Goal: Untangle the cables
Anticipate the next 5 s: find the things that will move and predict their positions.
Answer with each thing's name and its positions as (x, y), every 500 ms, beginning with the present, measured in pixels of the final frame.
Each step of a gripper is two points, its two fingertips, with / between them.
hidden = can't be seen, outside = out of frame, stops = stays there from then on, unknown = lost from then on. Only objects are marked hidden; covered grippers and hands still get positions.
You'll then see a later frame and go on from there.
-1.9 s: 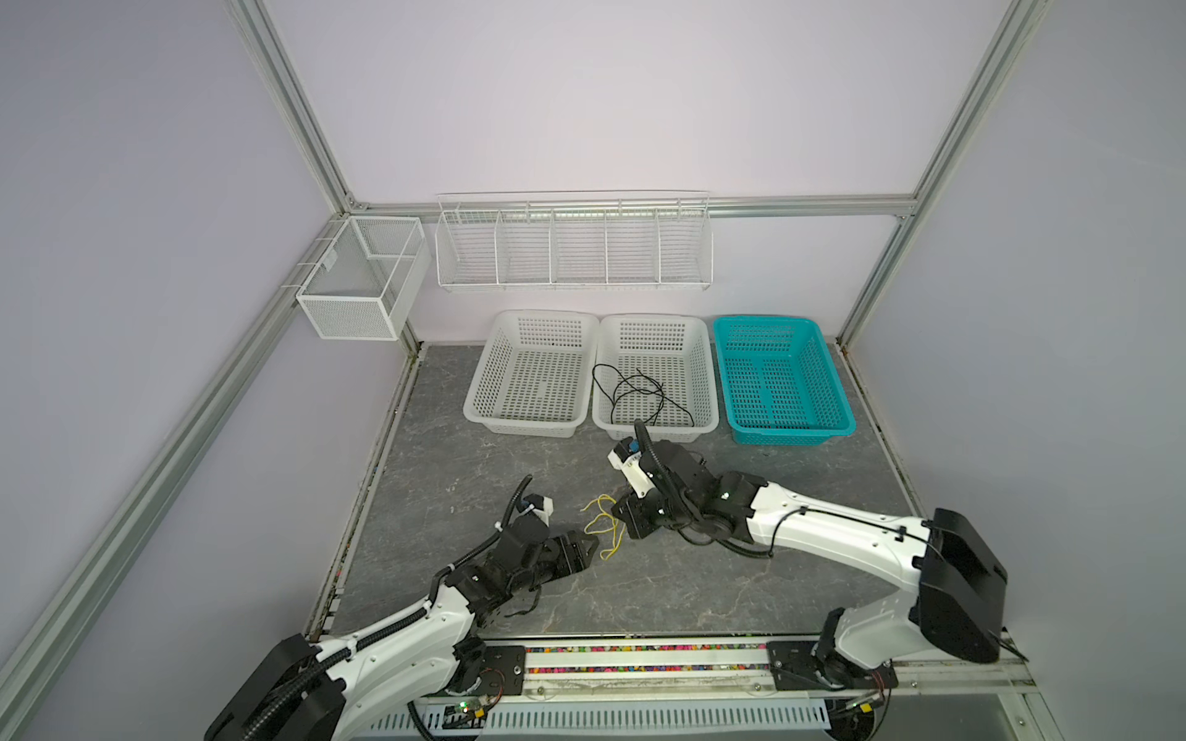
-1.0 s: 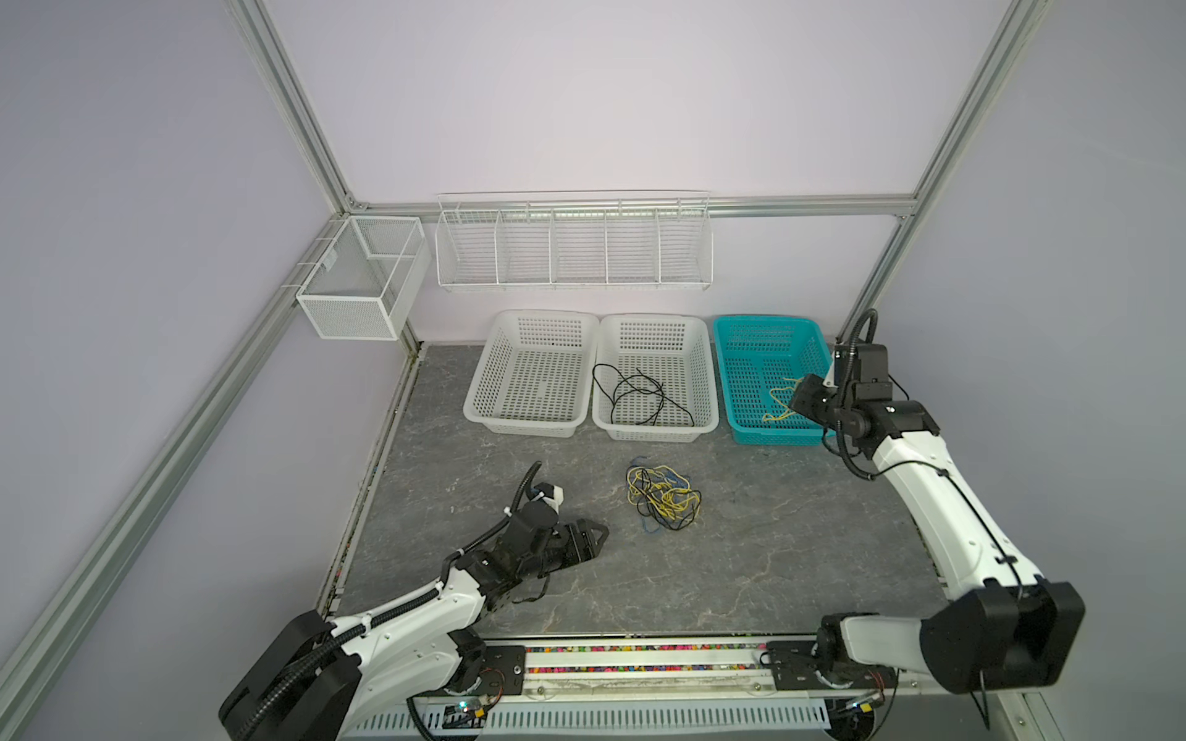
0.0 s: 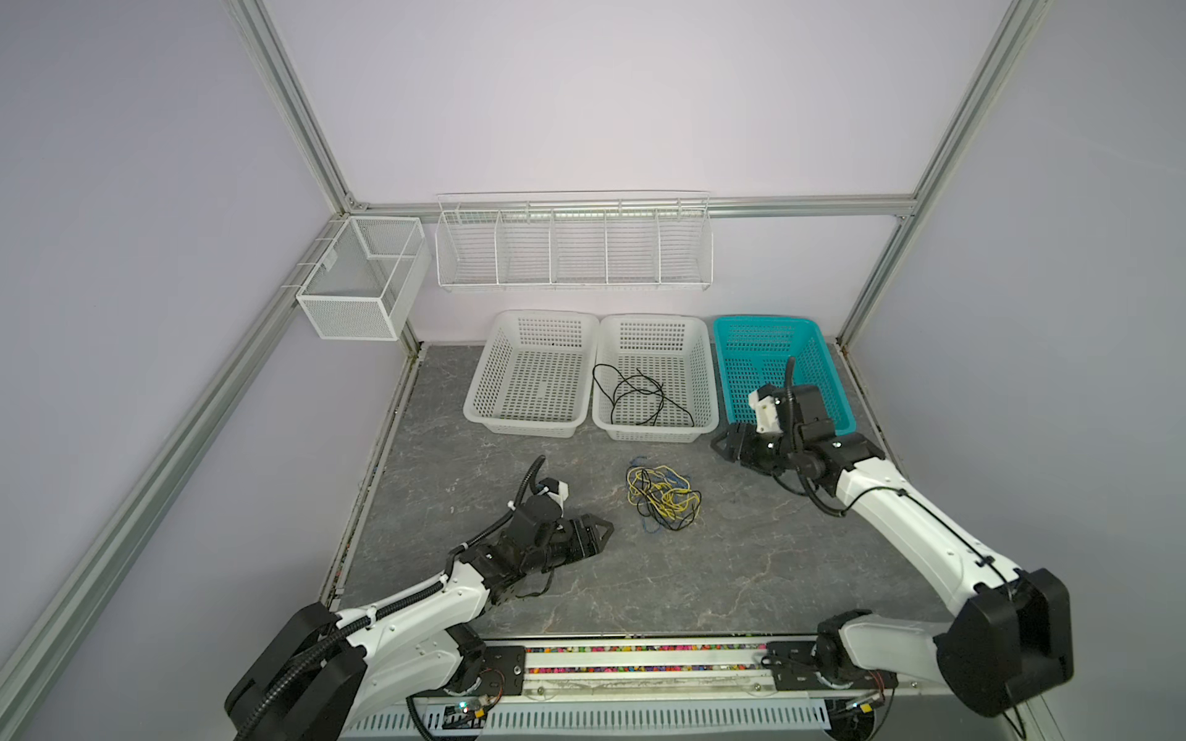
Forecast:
blue cable: (660, 495) (660, 495) (660, 495) (660, 495) (660, 495) (660, 495) (664, 498) (658, 519) (671, 521) (676, 517) (679, 512)
black cable: (662, 496) (662, 496) (662, 496) (662, 496) (662, 496) (662, 496) (663, 493) (656, 496) (662, 494) (664, 479) (665, 461)
robot's left gripper: (583, 539)/(611, 529) (582, 540)/(611, 529) (581, 540)/(610, 529) (584, 541)/(613, 529) (586, 542)/(614, 531) (588, 543)/(616, 532) (591, 538)/(619, 527) (605, 525)/(631, 513) (626, 526)/(651, 515) (638, 525)/(654, 519) (638, 533)/(653, 527)
robot's right gripper: (711, 445)/(733, 454) (679, 496)/(698, 499) (683, 496)/(687, 497) (684, 455)/(688, 455) (693, 495)/(714, 496) (688, 502)/(701, 504) (683, 486)/(684, 486) (666, 466)/(667, 465) (657, 464)/(658, 463) (655, 453)/(657, 452) (688, 415)/(689, 414)

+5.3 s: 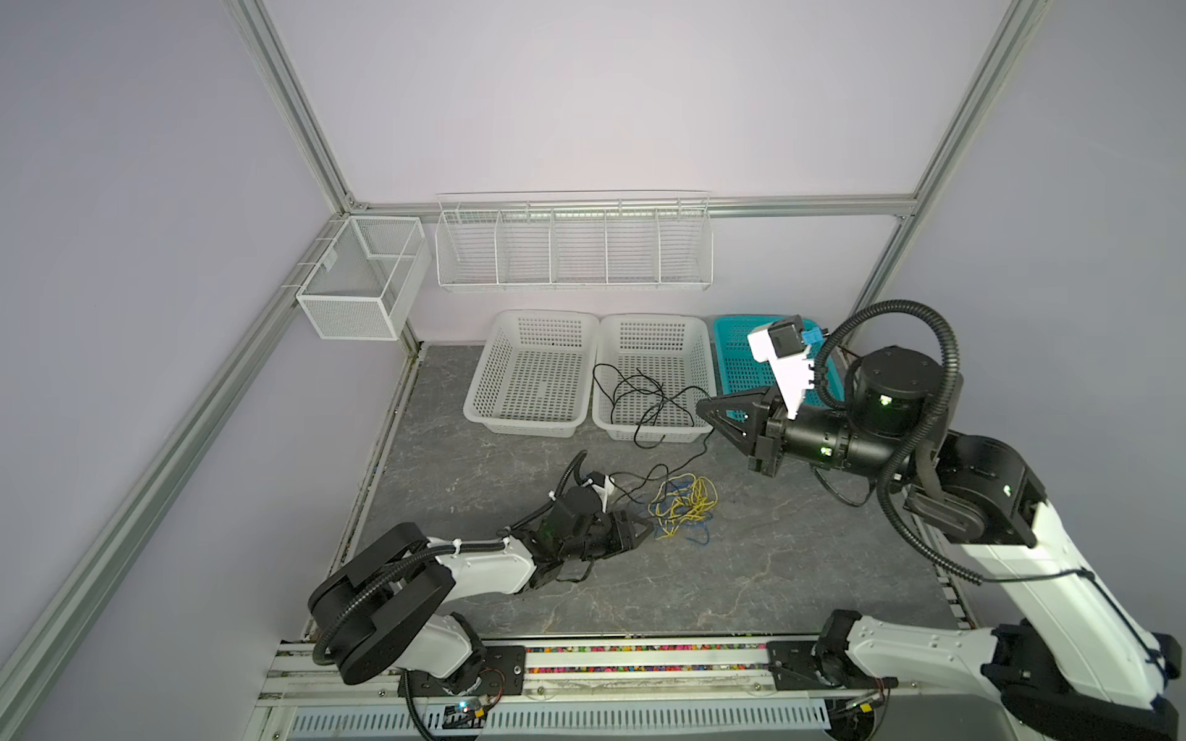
black cable: (665, 450) (672, 431) (661, 377) (654, 348) (653, 379) (662, 403) stops
robot's left gripper: (635, 535)/(652, 529) (607, 520)/(636, 515) (540, 477)/(591, 475) (470, 474)/(530, 475) (470, 476)/(530, 476) (482, 477)/(540, 481) stops
robot's right gripper: (697, 408)/(698, 406) (708, 382)/(710, 381) (685, 289)/(687, 289) (670, 244)/(672, 244) (661, 310)/(662, 311) (652, 349)/(667, 354) (673, 390)/(703, 392) (678, 466)/(705, 473) (680, 468)/(684, 469) (687, 449)/(689, 450) (645, 384)/(647, 384)

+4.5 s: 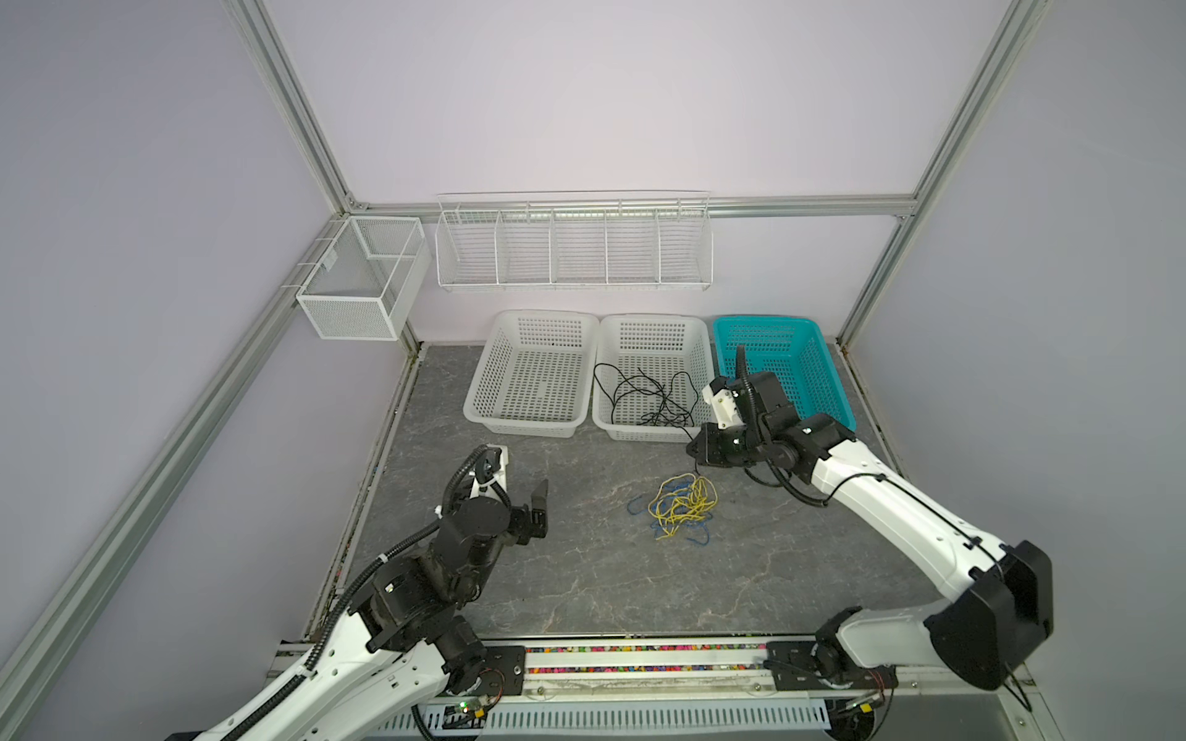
robot's left gripper: (489, 477)/(546, 483) (489, 477)/(546, 483) (490, 477)/(546, 484) (492, 478)/(548, 484) (492, 478)/(549, 485) (493, 478)/(549, 485) (495, 478)/(551, 486) (503, 480)/(558, 492) (570, 488)/(617, 506) (629, 486)/(666, 512) (653, 481)/(678, 504)
robot's right gripper: (687, 450)/(689, 450) (645, 384)/(647, 384) (626, 387)/(646, 385) (607, 389)/(626, 385) (606, 402)/(619, 398) (630, 405)/(631, 404) (650, 373)/(664, 374) (675, 388)/(714, 390) (690, 475)/(732, 474) (718, 479)/(761, 486) (726, 482)/(765, 493)

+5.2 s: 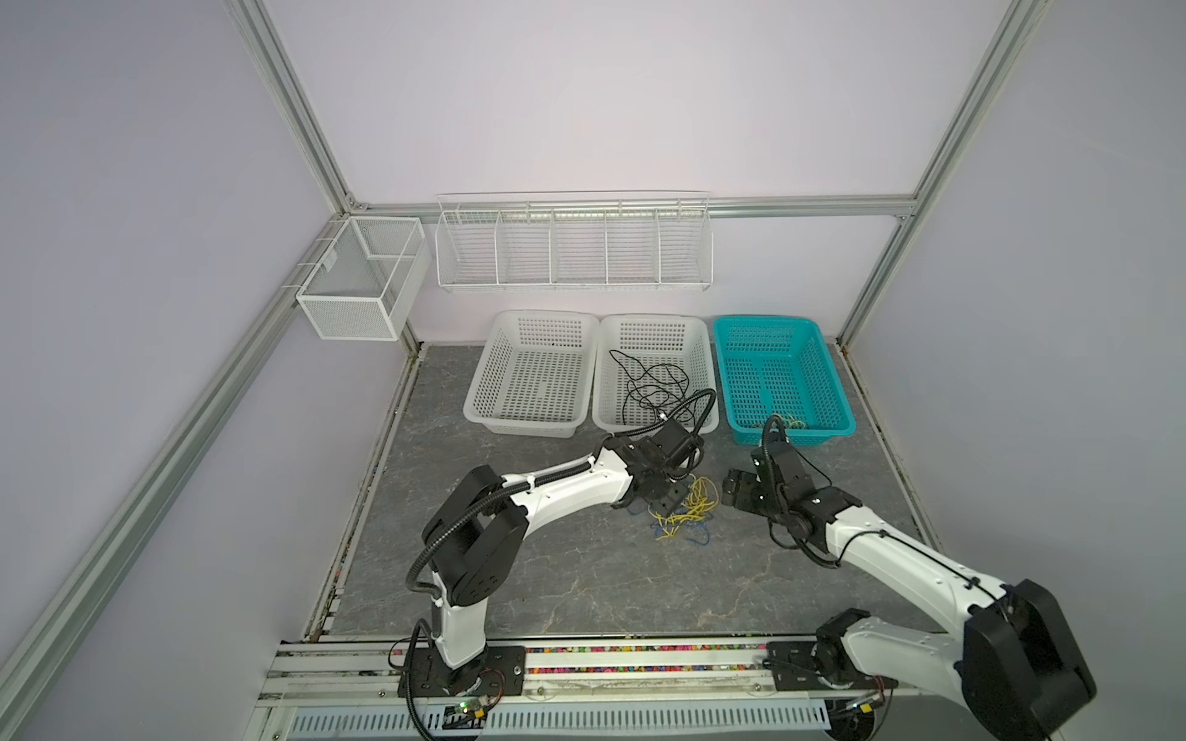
long yellow cable: (688, 504) (682, 502) (676, 503) (674, 505) (671, 501) (670, 499) (665, 500) (666, 499) (658, 488) (651, 478) (661, 508)
blue cable: (674, 509) (673, 513) (667, 512) (667, 513) (664, 515) (660, 513) (660, 515) (654, 508) (650, 499) (641, 485) (648, 514)
robot's left gripper: (657, 482)/(678, 502) (662, 491)/(670, 499) (665, 493)/(668, 496) (665, 490)/(667, 491) (662, 488)/(664, 490) (643, 494)/(644, 495) (643, 491)/(644, 492) (651, 485)/(652, 486) (636, 478)/(638, 479) (619, 469)/(621, 471) (639, 496)/(641, 498)
robot's right gripper: (724, 483)/(763, 494) (708, 481)/(744, 490) (688, 487)/(722, 494) (676, 493)/(712, 499) (675, 494)/(704, 497) (686, 480)/(718, 482) (680, 481)/(707, 480) (666, 490)/(683, 487) (673, 486)/(678, 486) (686, 483)/(696, 482) (676, 485)/(696, 476)

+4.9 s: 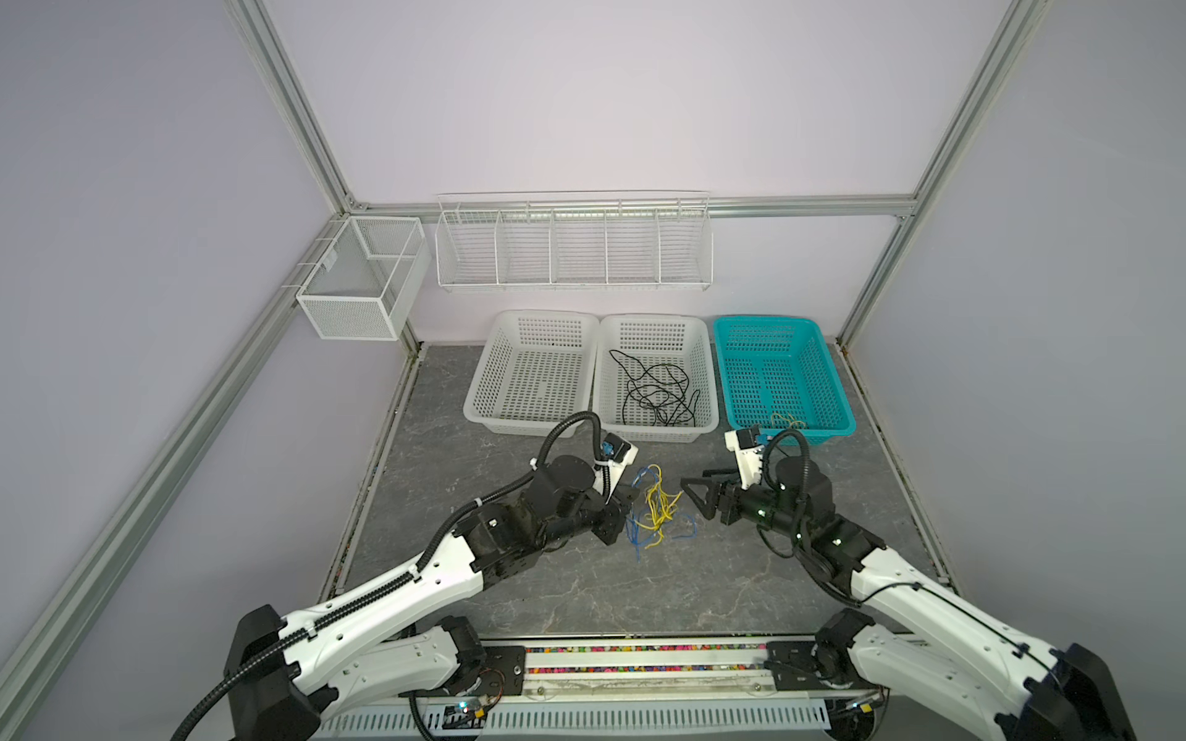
blue cable: (647, 513) (652, 518) (650, 516) (643, 509) (635, 502) (620, 496) (603, 491) (606, 492) stops
robot's left gripper: (635, 491)/(637, 493) (649, 501)/(651, 503) (653, 502)/(654, 503) (651, 498)/(653, 499) (624, 481)/(626, 482) (594, 482)/(596, 484) (569, 471)/(571, 472) (585, 479)/(587, 481) (605, 482)/(607, 484) (611, 482)/(613, 484) (573, 479)/(575, 481)
robot's right gripper: (680, 482)/(702, 474) (667, 490)/(687, 481) (657, 496)/(674, 487) (664, 489)/(667, 488) (671, 486)/(673, 486) (682, 480)/(684, 480) (708, 490)/(710, 491) (693, 477)/(717, 476) (647, 497)/(664, 486) (645, 491)/(648, 489) (649, 480)/(650, 480)

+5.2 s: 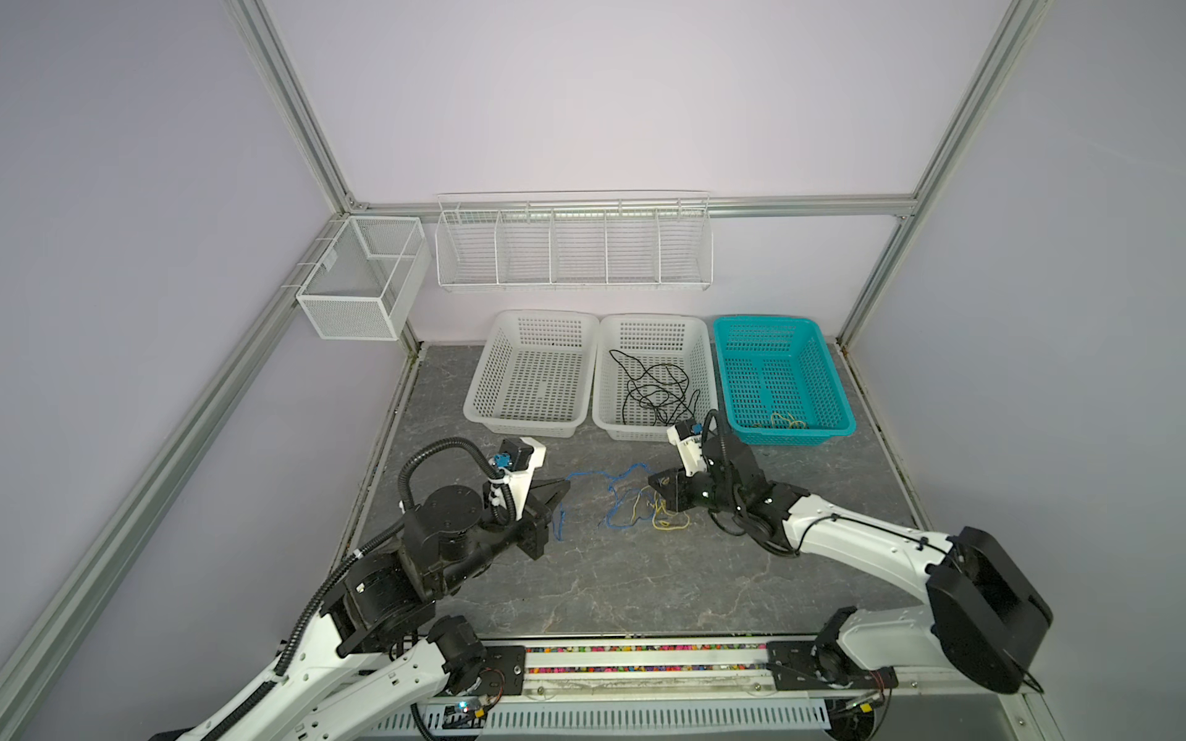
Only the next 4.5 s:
long yellow cable: (667, 511) (673, 506) (682, 510) (685, 512) (684, 513) (684, 513) (691, 512) stops
blue cable: (608, 496) (617, 502) (621, 506) (624, 509) (627, 512) (625, 513) (622, 513) (622, 516) stops
robot's left gripper: (564, 481)/(566, 482) (574, 474)/(576, 476) (591, 481)/(593, 482) (565, 479)/(567, 480) (592, 479)/(594, 480) (603, 475)/(605, 476) (544, 462)/(580, 478) (588, 460)/(622, 489) (601, 492)/(622, 516) (609, 509)/(621, 524)
robot's right gripper: (651, 480)/(652, 480) (663, 492)/(664, 492) (660, 500)/(661, 499) (677, 488)/(677, 487) (661, 501)/(662, 500) (645, 509)/(646, 508) (661, 496)/(663, 495) stops

